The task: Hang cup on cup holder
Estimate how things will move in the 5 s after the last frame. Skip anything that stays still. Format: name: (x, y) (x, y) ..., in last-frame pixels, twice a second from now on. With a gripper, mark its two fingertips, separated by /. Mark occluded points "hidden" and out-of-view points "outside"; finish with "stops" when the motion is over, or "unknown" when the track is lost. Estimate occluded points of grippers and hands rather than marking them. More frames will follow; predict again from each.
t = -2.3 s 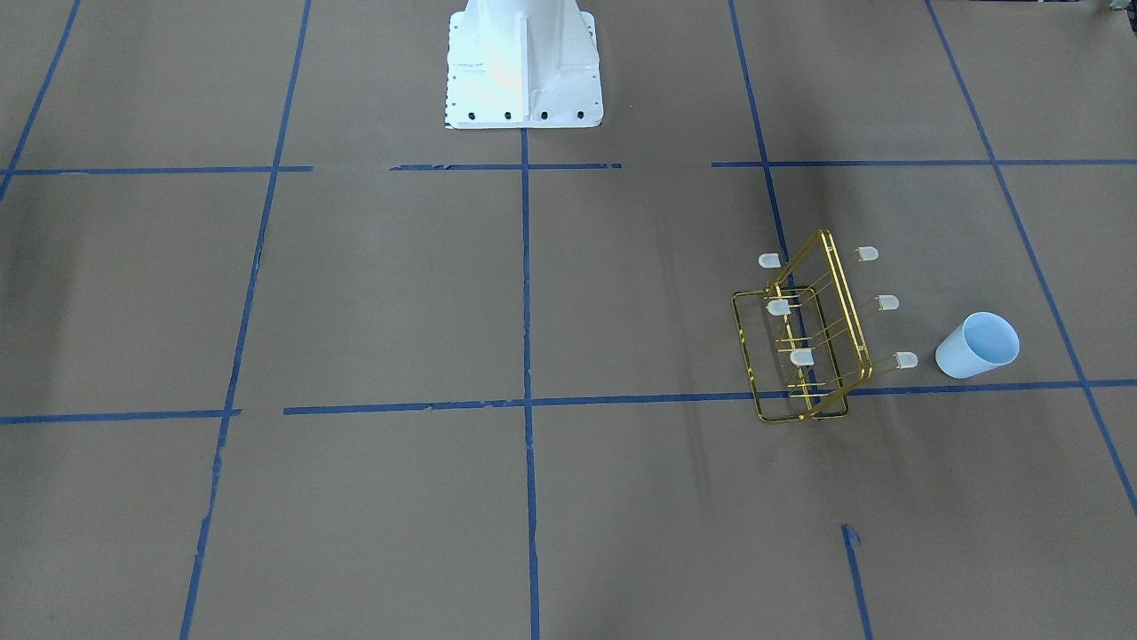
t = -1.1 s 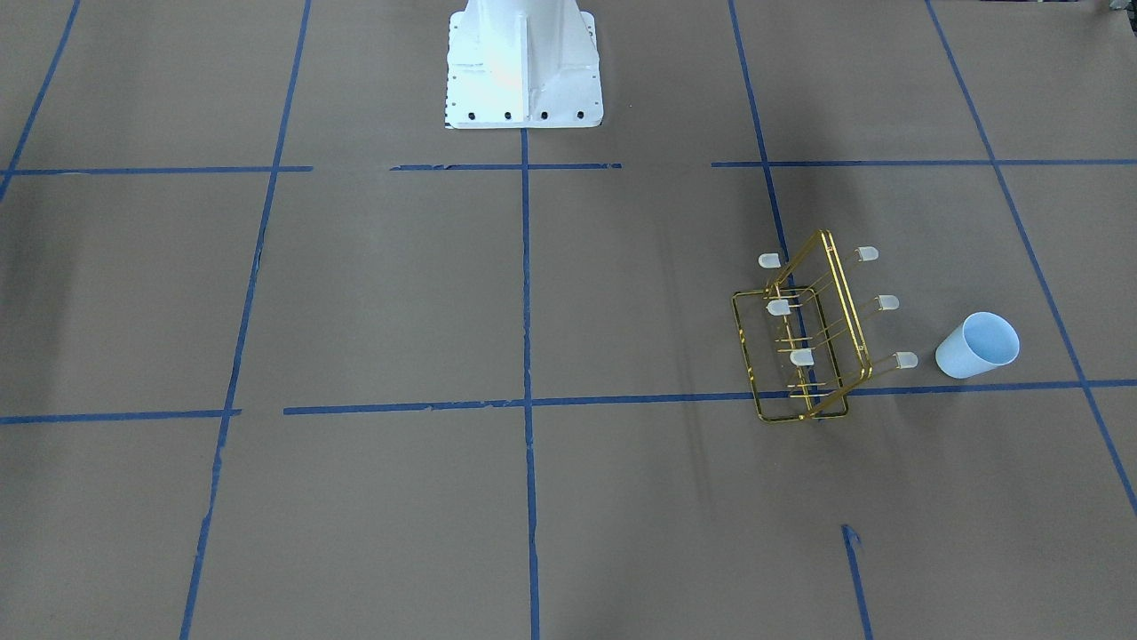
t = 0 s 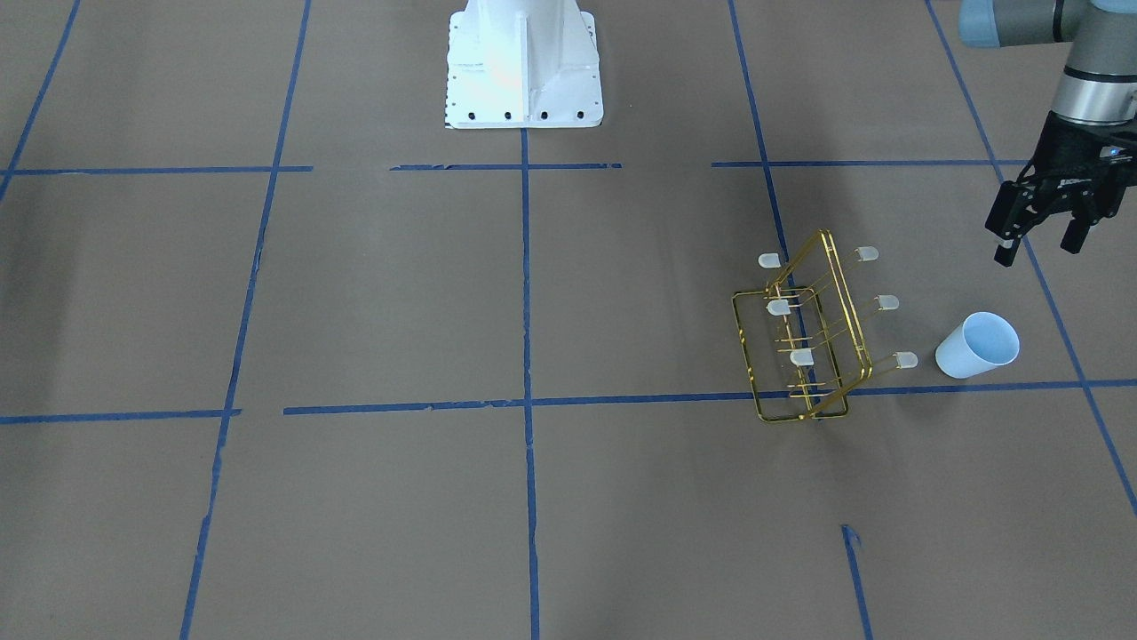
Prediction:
light blue cup: (977, 345) (977, 345) (977, 345) (977, 345) (977, 345) (977, 345) (977, 345) (978, 345) (981, 345) (984, 345) (1018, 325)
robot's left gripper: (1071, 253)/(1007, 264) (1025, 264)/(971, 279) (1004, 282)/(955, 301) (1009, 293)/(958, 312) (1006, 308)/(956, 330) (998, 326)/(948, 349) (999, 335)/(949, 359) (993, 343)/(943, 366) (997, 344)/(947, 368) (1004, 346)/(956, 371) (1016, 356)/(981, 374)

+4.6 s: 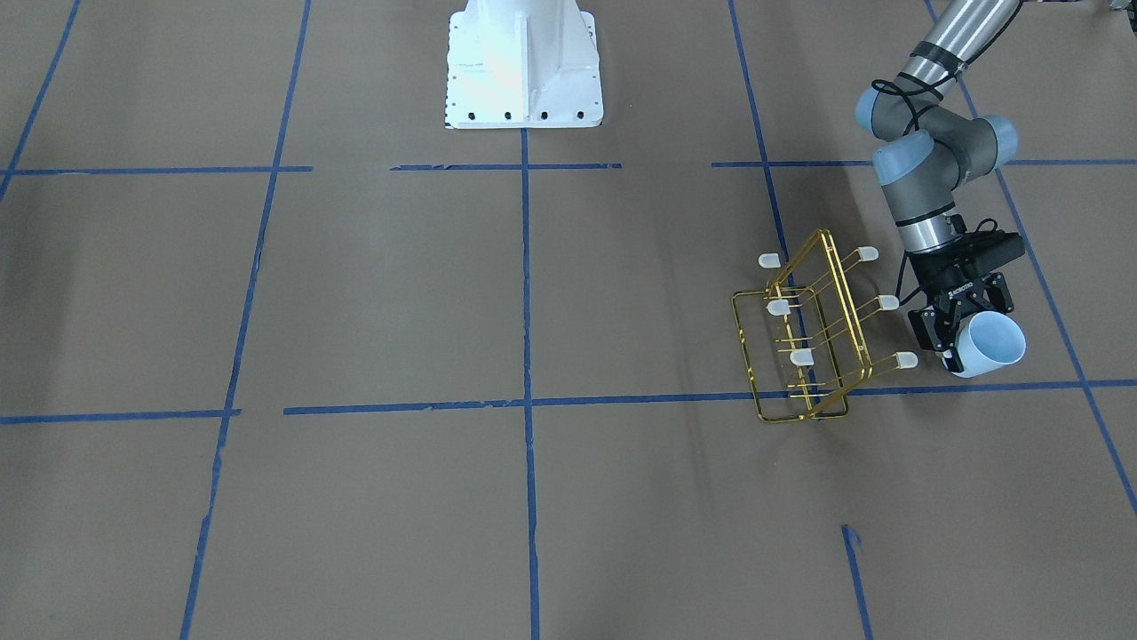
light blue cup: (984, 345) (1023, 323) (1059, 299) (1060, 245) (1047, 221) (1027, 211) (1007, 201) (979, 215) (947, 237) (922, 246) (912, 252)
robot's left gripper: (1004, 348)/(958, 371) (1020, 356)/(985, 374) (1073, 313)/(1039, 328) (1064, 268)/(1053, 262) (1017, 226)/(1062, 206) (989, 197)/(1066, 185) (971, 198)/(1049, 201) (949, 218)/(1019, 226) (915, 244)/(977, 253) (894, 253)/(950, 264) (881, 261)/(934, 272)

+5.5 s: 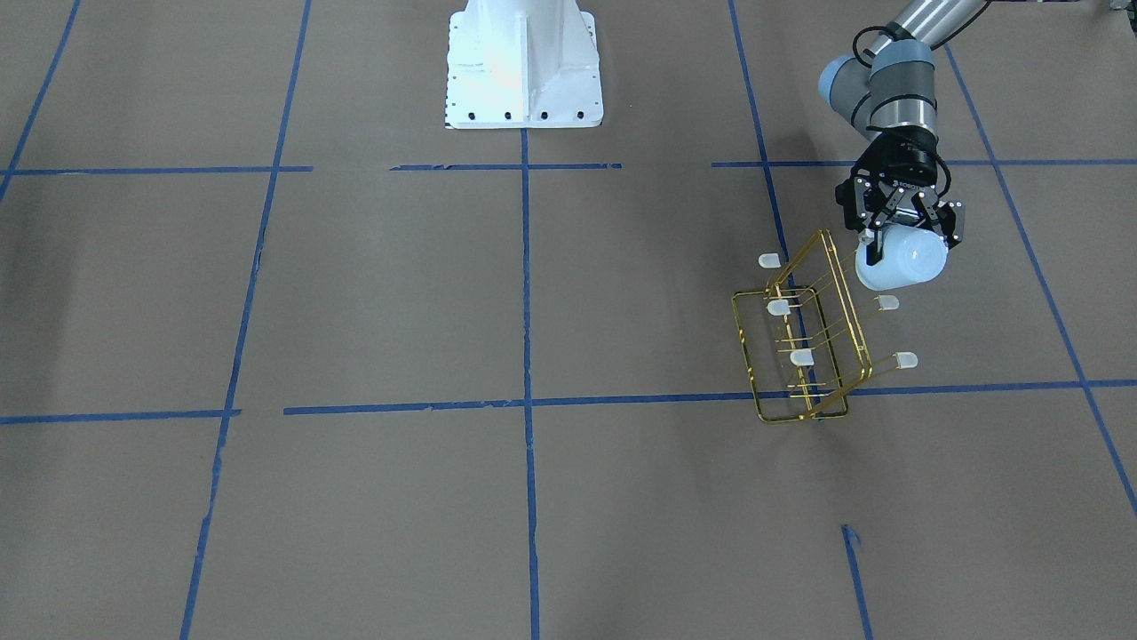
light blue cup: (901, 258) (875, 259) (851, 260) (853, 264) (856, 268) stops
robot's left gripper: (876, 264)/(928, 275) (871, 264)/(923, 276) (861, 258)/(931, 273) (867, 249)/(939, 264) (903, 215)/(978, 232) (920, 183)/(1000, 203) (953, 190)/(1051, 195) (969, 219)/(1063, 210) (1008, 243)/(1079, 230) (1092, 260)/(1124, 256) outside

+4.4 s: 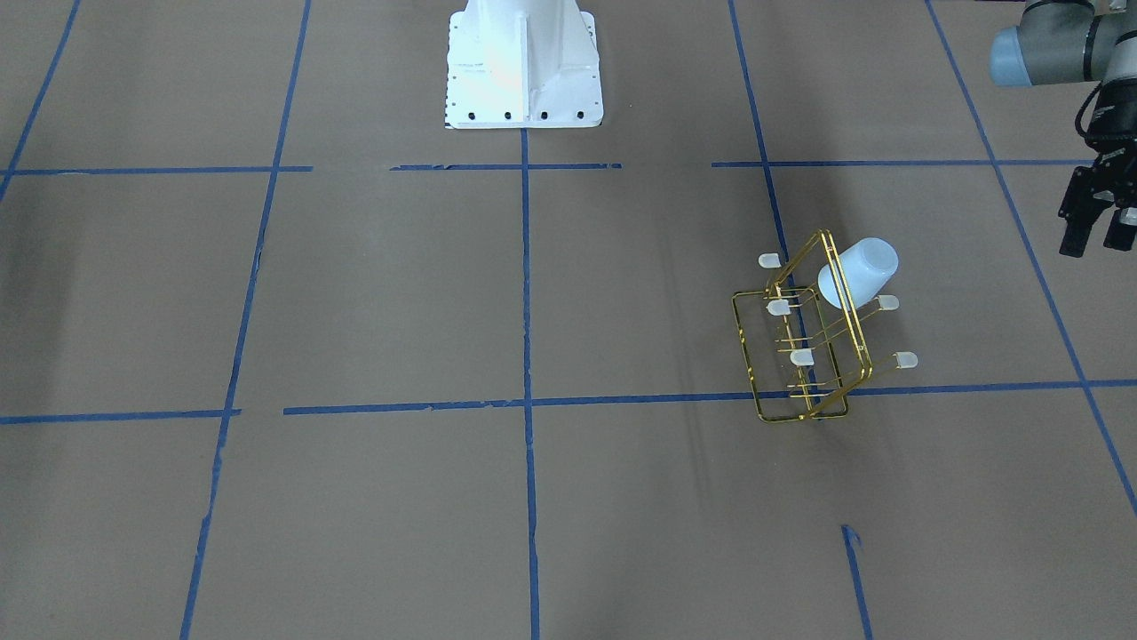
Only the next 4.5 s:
robot's left gripper: (1074, 258)/(1114, 251) outside outside outside outside outside outside outside stops

